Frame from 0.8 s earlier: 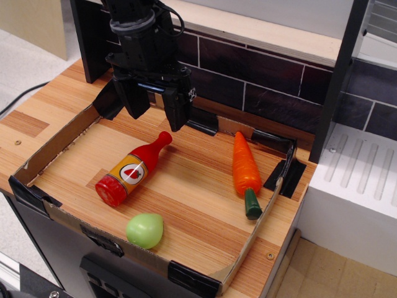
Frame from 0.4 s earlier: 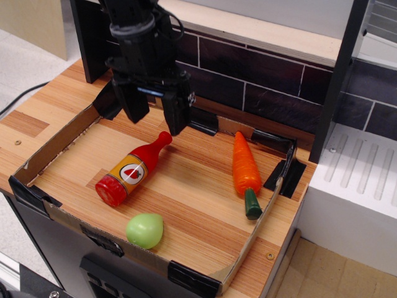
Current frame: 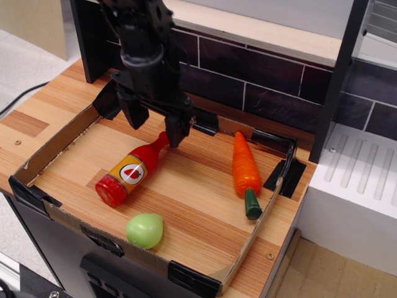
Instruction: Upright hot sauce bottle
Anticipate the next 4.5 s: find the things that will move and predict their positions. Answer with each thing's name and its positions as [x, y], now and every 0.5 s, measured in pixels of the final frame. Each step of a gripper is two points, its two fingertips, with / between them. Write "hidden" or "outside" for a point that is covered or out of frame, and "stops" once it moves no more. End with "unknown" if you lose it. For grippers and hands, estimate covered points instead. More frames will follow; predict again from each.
red hot sauce bottle: [132, 170] [130, 167] [129, 163] [129, 156] [136, 130] [144, 108] [153, 97] [165, 94] [167, 101] [167, 106]
black robot gripper: [137, 127]/[174, 146] [141, 130]/[170, 145] [145, 133]/[166, 145] [148, 129]/[163, 138] [151, 98]/[166, 106] [154, 72]/[170, 80] [157, 57]/[173, 63] [162, 52]/[179, 58] [163, 58]/[180, 64] [156, 61]/[185, 68]

